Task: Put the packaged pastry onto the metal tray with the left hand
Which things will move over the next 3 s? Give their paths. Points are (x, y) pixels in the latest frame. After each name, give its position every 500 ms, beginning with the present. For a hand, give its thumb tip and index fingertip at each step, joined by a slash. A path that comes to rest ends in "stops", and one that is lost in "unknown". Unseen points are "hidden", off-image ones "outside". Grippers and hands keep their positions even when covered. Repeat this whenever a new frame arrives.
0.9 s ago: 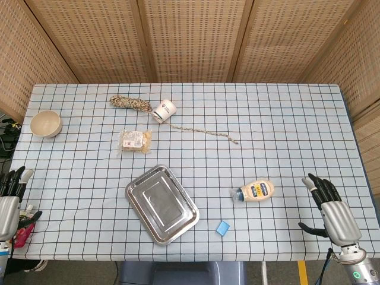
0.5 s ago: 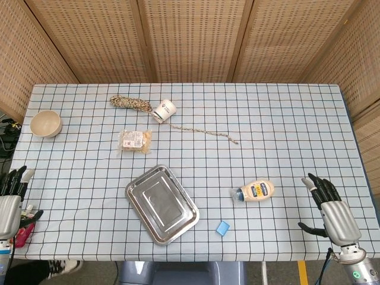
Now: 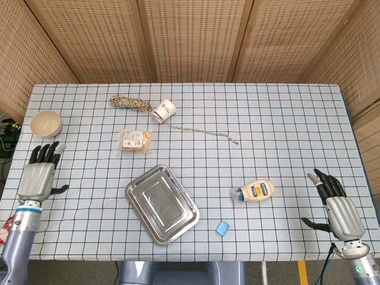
packaged pastry: (135, 141) (135, 141) (135, 142) (141, 151) (163, 174) (163, 195) (163, 207)
left robot hand: (68, 186)/(65, 145) (113, 159)/(116, 122) (133, 156)/(136, 124) (141, 161)/(146, 140) (152, 183)/(165, 161) (140, 198)/(158, 168) (133, 207)/(154, 172)
right robot hand: (302, 219)/(308, 174) (306, 213)/(313, 170) (311, 210)/(320, 167) (312, 210)/(323, 166) (312, 211)/(323, 167) (312, 214)/(322, 170) (311, 216)/(322, 172)

